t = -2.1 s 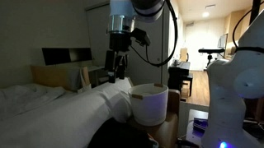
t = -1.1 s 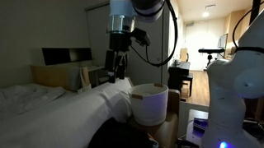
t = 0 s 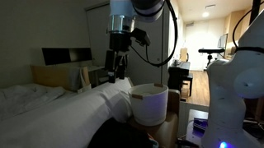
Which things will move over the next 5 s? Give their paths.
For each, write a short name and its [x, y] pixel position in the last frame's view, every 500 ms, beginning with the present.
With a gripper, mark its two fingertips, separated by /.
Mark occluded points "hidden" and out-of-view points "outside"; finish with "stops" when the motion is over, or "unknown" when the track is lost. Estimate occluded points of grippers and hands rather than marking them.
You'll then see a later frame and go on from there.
gripper: [122, 79]/[112, 83] [122, 79]/[112, 83] [112, 69]/[104, 72] [99, 66]/[88, 69] [97, 73]/[84, 76] [94, 73]/[79, 75] [94, 74]/[80, 77] [97, 87]/[84, 92] [105, 102]/[92, 107] [103, 115]/[90, 117] [112, 124]/[99, 124]

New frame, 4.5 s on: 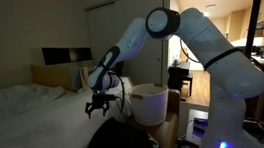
gripper: [103, 116]/[90, 118] [113, 124]/[100, 123] [122, 120]/[110, 119] [127, 125]/[115, 124] [127, 125]/[114, 124] [128, 132]/[116, 132] [133, 137]/[121, 137] [130, 146]/outside [126, 146]/[122, 146] [122, 146]/[119, 146] [115, 145]/[113, 144]

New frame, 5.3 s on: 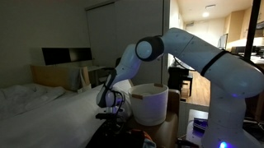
black garment: [114, 138] [113, 137] [112, 134] [112, 129] [118, 127] [120, 127] [125, 118] [131, 108] [136, 96] [134, 82] [136, 75]
gripper: [113, 141]/[110, 141] [111, 132]/[108, 132] [109, 125]/[107, 125] [113, 113]/[111, 112] [130, 105]/[127, 105] [130, 107]/[128, 107] [136, 95]/[134, 96] [137, 82]/[136, 82] [138, 67]/[137, 67] [138, 52]/[137, 52] [139, 38]/[138, 38]

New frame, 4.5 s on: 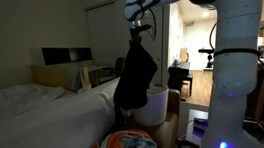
black garment: [134, 81] [136, 75] [138, 69] [141, 69] [143, 74] [142, 80] [142, 84] [143, 89] [144, 94] [144, 95] [143, 96]
gripper: [138, 50]/[137, 51] [139, 37]/[138, 38] [142, 35]/[141, 35] [147, 34]/[146, 34] [149, 39]/[147, 39] [147, 48]/[145, 48] [148, 58]/[146, 58] [151, 66]/[150, 66] [152, 77]/[151, 78] [148, 80]/[146, 81] [147, 81]/[146, 82]

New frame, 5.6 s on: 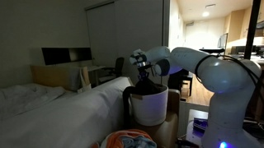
gripper: [147, 82]/[145, 82] [143, 76]/[138, 78] [136, 75]/[129, 77] [128, 78]/[121, 81] [125, 74]/[118, 77] [122, 61]/[114, 63] [118, 47]/[110, 48] [116, 37]/[106, 37] [115, 41]/[104, 41] [119, 49]/[107, 50] [122, 61]/[111, 64]

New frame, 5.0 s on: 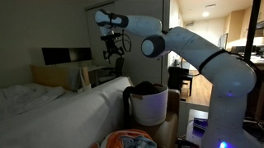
gripper: [122, 61]/[111, 64] [124, 74]/[113, 79] [123, 86]/[113, 91] [115, 100]/[106, 103] [112, 109]/[105, 109] [114, 106]/[110, 104] [122, 101]/[120, 99] [129, 96]/[127, 94] [129, 96]/[127, 94] [127, 102]/[124, 101] [132, 107]/[129, 107]

